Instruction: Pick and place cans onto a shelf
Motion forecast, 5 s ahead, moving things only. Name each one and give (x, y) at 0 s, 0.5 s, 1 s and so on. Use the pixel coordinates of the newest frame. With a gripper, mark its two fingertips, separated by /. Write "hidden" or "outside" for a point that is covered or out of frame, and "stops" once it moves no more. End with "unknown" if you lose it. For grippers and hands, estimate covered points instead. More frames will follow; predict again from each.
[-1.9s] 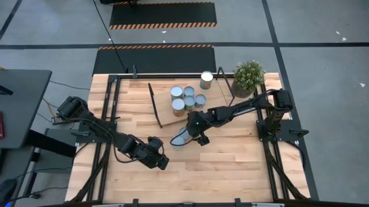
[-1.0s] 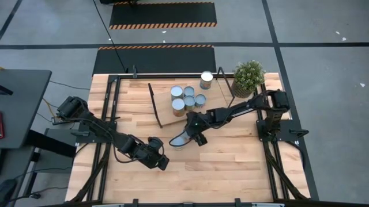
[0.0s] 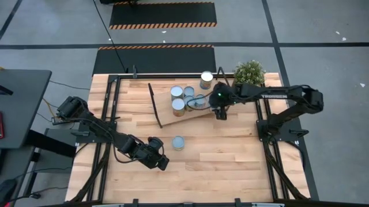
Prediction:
can with pale green label: (179, 143) (179, 143) (179, 143) (179, 143) (179, 143) (179, 143) (178, 144) (175, 142) (172, 124) (168, 119) (166, 118)
robot's left gripper: (164, 157)/(169, 161) (163, 158)/(168, 162) (163, 159)/(168, 163) (166, 151)/(171, 154) (166, 146)/(172, 149) (166, 148)/(172, 150) (168, 145)/(174, 147) (169, 145)/(173, 147) (158, 143)/(162, 145) (152, 140)/(155, 142) (148, 138)/(151, 140)
robot's right gripper: (212, 111)/(213, 100) (214, 105)/(214, 93) (210, 101)/(211, 87) (193, 123)/(190, 108) (192, 142)/(186, 129) (186, 149)/(181, 135) (181, 149)/(177, 135) (178, 146)/(174, 135) (172, 129)/(170, 117) (167, 123)/(166, 111) (165, 122)/(164, 109)

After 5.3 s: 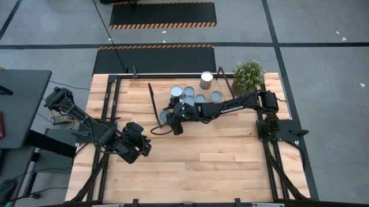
robot's right gripper: (165, 122)/(163, 110) (166, 123)/(164, 110) (165, 121)/(163, 107) (166, 116)/(164, 102) (173, 104)/(175, 89) (193, 89)/(196, 76) (210, 92)/(213, 80) (212, 97)/(213, 85) (208, 96)/(209, 83) (199, 81)/(203, 69) (199, 75)/(204, 65)

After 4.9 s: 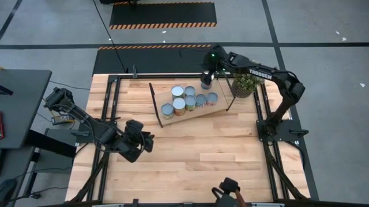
robot's left gripper: (151, 133)/(155, 136) (151, 132)/(155, 134) (151, 133)/(155, 135) (152, 138)/(155, 141) (155, 141)/(158, 143) (155, 141)/(158, 143) (157, 142)/(160, 144) (163, 135)/(165, 137) (149, 102)/(151, 104) (128, 103)/(128, 104) (128, 110)/(128, 110)
robot's right gripper: (199, 75)/(205, 65) (197, 73)/(204, 65) (198, 78)/(206, 71) (200, 87)/(207, 79) (198, 83)/(205, 75) (198, 83)/(204, 73) (200, 82)/(206, 72) (193, 87)/(196, 76) (195, 95)/(194, 85) (207, 77)/(207, 75) (209, 81)/(209, 79)

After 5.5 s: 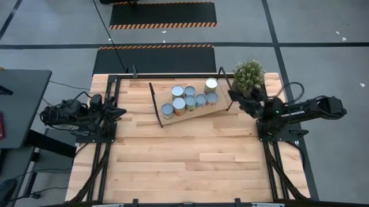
robot's left gripper: (127, 111)/(127, 111) (124, 110)/(124, 110) (132, 114)/(132, 114) (137, 113)/(137, 113) (142, 117)/(142, 117) stops
robot's right gripper: (235, 96)/(227, 89) (244, 102)/(236, 94) (244, 103)/(239, 94) (236, 101)/(234, 95) (229, 104)/(232, 98) (226, 109)/(232, 98) stops

